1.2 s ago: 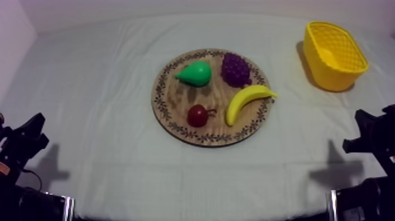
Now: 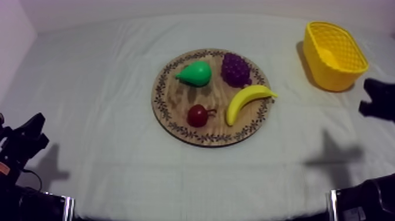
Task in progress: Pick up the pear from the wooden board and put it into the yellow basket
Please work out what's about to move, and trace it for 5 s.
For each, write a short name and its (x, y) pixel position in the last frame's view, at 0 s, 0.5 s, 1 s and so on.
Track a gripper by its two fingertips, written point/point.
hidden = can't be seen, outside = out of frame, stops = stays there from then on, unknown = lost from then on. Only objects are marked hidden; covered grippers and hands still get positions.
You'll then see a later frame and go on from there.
robot's right gripper: (371, 80)/(371, 80) (348, 5)/(348, 5) (279, 7)/(279, 7) (235, 33)/(242, 18) (218, 50)/(230, 22) (201, 74)/(210, 44) (192, 80)/(202, 53) (197, 80)/(204, 59) (237, 19)/(250, 2) outside (330, 35)/(347, 29)

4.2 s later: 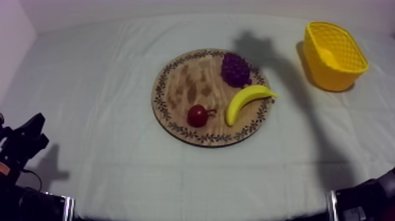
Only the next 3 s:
green pear: hidden hidden hidden (329, 69) (324, 64) (321, 61) (322, 61)
robot's right gripper: outside (331, 12)/(348, 6) (331, 40)/(353, 35) (340, 35)/(359, 32) (361, 73)/(363, 72) (358, 116)/(359, 116) (359, 114)/(359, 114)

